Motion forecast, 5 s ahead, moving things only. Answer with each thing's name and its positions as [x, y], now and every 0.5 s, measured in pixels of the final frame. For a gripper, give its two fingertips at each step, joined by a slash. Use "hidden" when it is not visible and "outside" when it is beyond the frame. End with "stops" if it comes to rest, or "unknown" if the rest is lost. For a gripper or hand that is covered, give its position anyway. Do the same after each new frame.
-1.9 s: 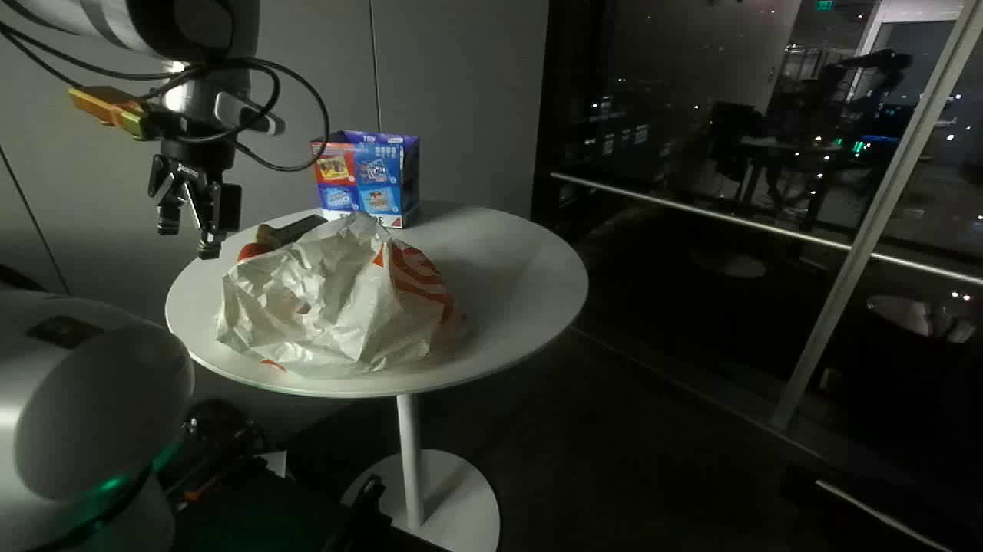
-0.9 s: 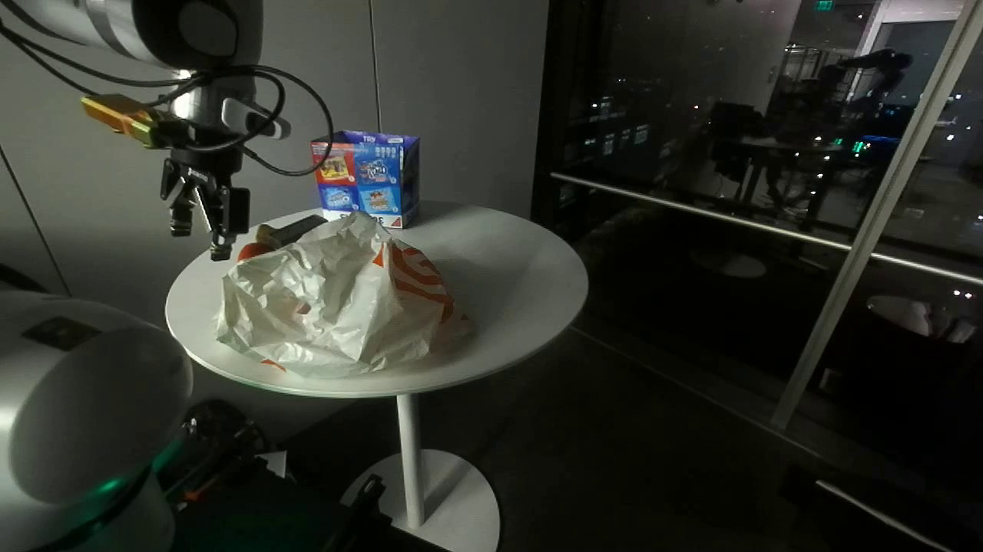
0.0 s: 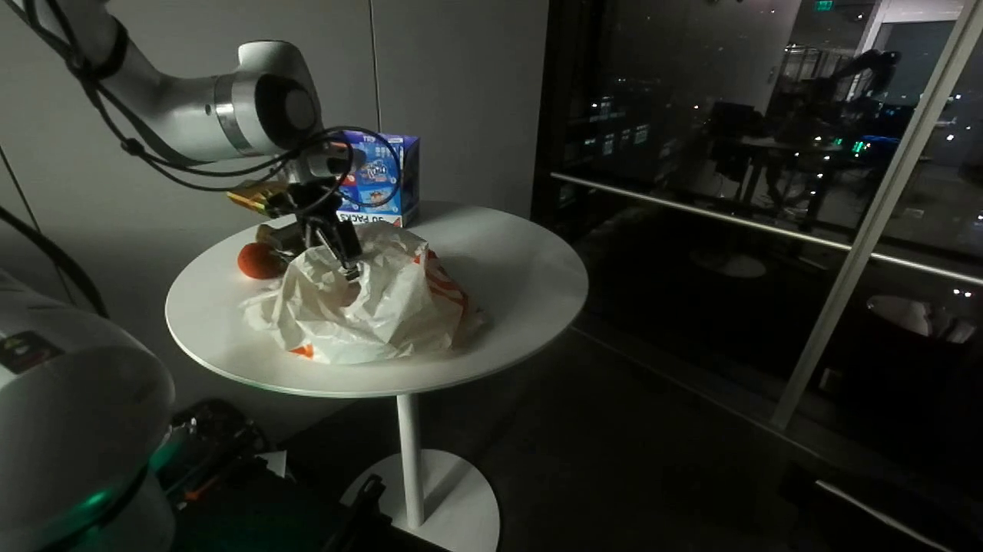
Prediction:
white plastic bag with orange print: [367, 299] [396, 275] [399, 276] [399, 275] [399, 274] [399, 274] [399, 274] [399, 274] [399, 274] [393, 276] [364, 278]
gripper: [354, 277]/[327, 266] [391, 245]/[365, 242] [374, 248]/[349, 241] [351, 207]/[332, 210] [315, 193]/[282, 192] [319, 249]/[279, 242] [320, 250]/[282, 247] [341, 256]/[308, 254] [358, 266]/[330, 264] [342, 268]/[332, 266] [272, 238]/[269, 237]

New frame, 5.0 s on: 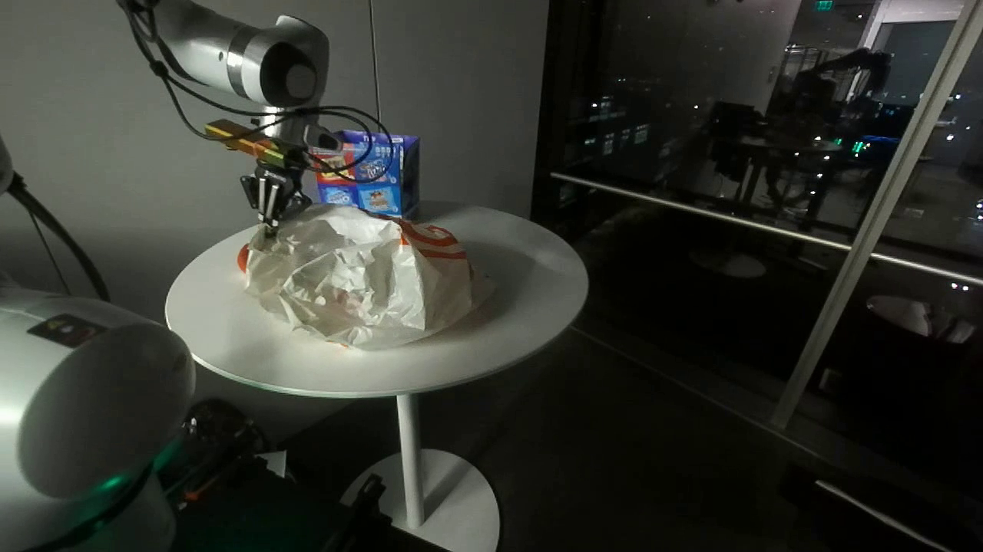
gripper: [272, 238]/[269, 237] [291, 235]/[288, 233] [314, 245]/[299, 237] [335, 241]/[302, 235] [307, 224]/[265, 219] [277, 227]/[227, 217] [265, 244]/[214, 241] [263, 243]/[212, 237] [289, 233]/[249, 228] [312, 237]/[282, 237] [302, 237]/[281, 238]

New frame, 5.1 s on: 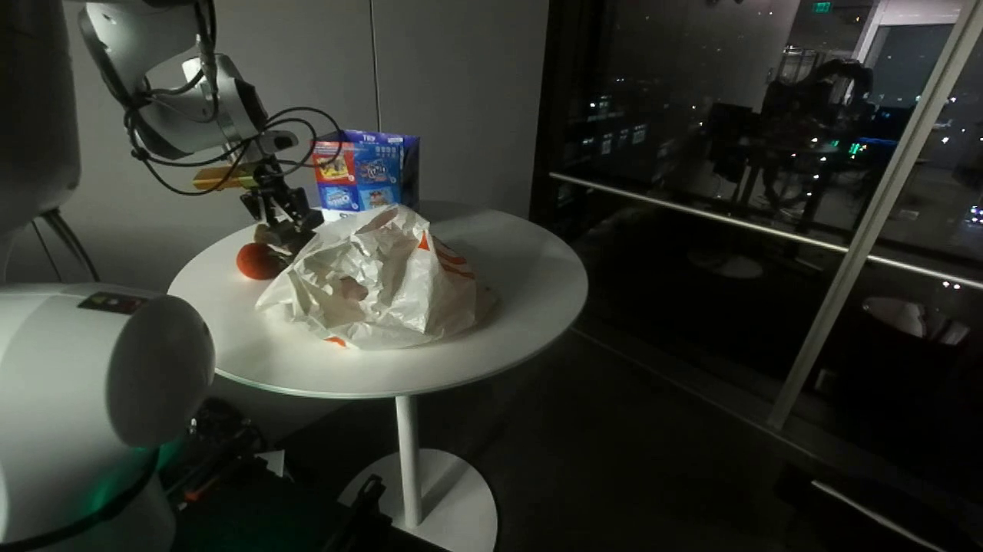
black rectangular block: [298, 227] [312, 200] [313, 227] [304, 253] [325, 268] [348, 274] [354, 287] stops
gripper: [303, 233]/[281, 235] [319, 203]/[302, 207] [314, 233]/[301, 236] [302, 271]/[292, 271] [332, 280]/[322, 281] [365, 276]/[353, 278] [359, 259]/[336, 256] [323, 238]/[296, 240] [280, 224]/[246, 229] [300, 219]/[260, 225] [291, 228]/[245, 226]

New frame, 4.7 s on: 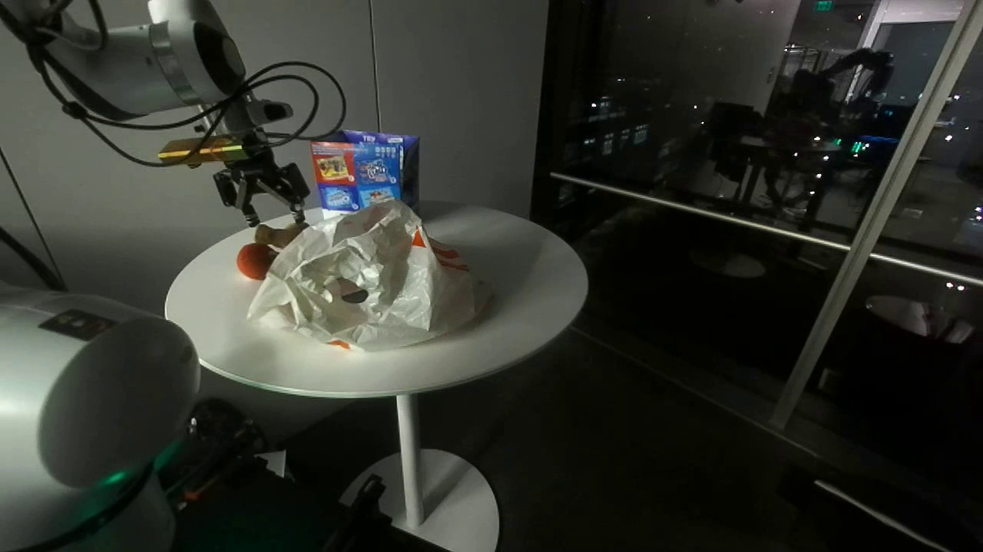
orange plush vegetable with green leaves: [273, 262] [273, 262] [273, 262] [275, 262] [277, 262] [280, 255] [282, 242] [289, 210] [299, 191] [307, 200] [305, 225]
gripper: [300, 221]/[258, 225] [283, 233]/[234, 229] [257, 251]/[207, 246] [270, 257]/[223, 263] [277, 259]/[244, 267] [272, 262]/[265, 264] [271, 238]/[265, 239] [272, 188]/[267, 189] [278, 156]/[272, 157] [290, 179]/[285, 179] [294, 194]/[289, 194]

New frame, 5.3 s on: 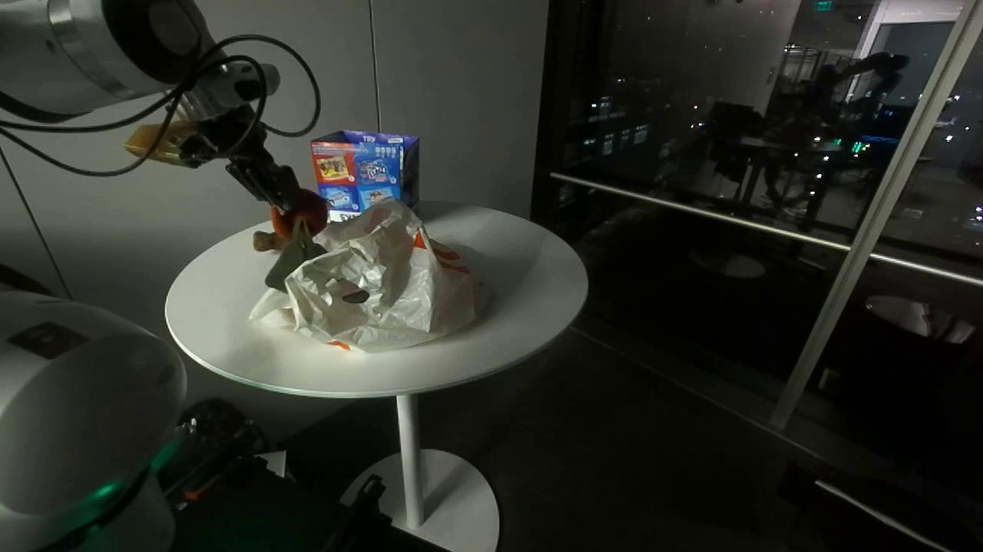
orange plush vegetable with green leaves: [301, 239] [302, 272] [336, 276] [362, 280] stops
gripper: [293, 216]/[289, 215] [298, 252]/[294, 251] [342, 261]/[338, 260] [383, 263]/[379, 263] [368, 250]/[347, 249] [331, 214]/[298, 216] [293, 199]/[251, 202] [275, 213]/[229, 217] [279, 219]/[234, 222] [311, 225]/[270, 230] [324, 236]/[285, 240]

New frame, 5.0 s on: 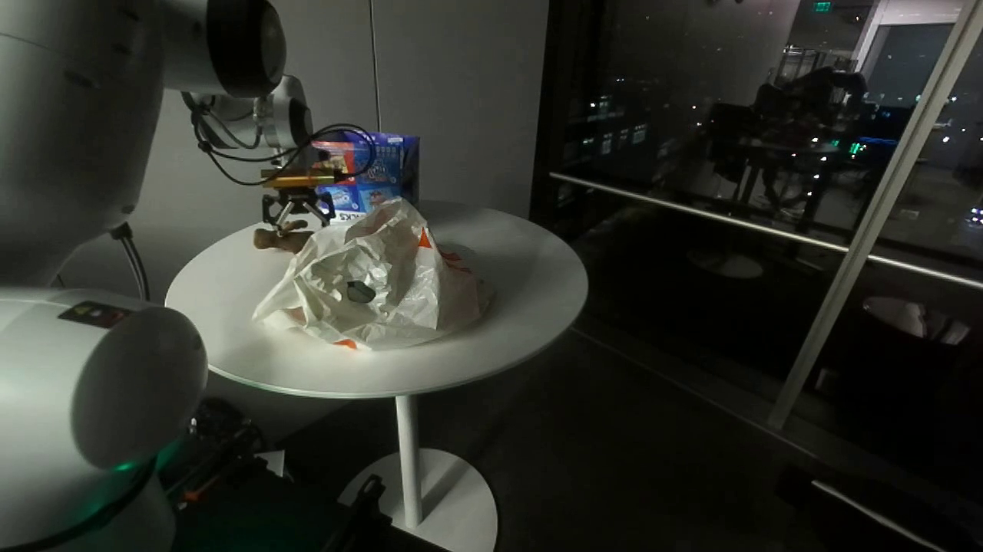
white plastic bag with orange print: [373, 281] [373, 281] [373, 281] [373, 281] [373, 281] [373, 281] [374, 281] [377, 285] [385, 289] [391, 284] [393, 282]
brown plush animal: [296, 244] [299, 242] [302, 240] [302, 218] [299, 190] [285, 191] [276, 216] [301, 247] [334, 252] [334, 249] [309, 270]
gripper: [324, 236]/[285, 240] [325, 245]/[295, 247] [313, 244]/[304, 244] [309, 220]/[303, 220] [308, 173]/[302, 174] [292, 177]/[286, 178] [279, 203]/[274, 203] [315, 238]/[310, 237] [350, 250]/[346, 248] [348, 242]/[345, 240] [324, 260]/[321, 258]

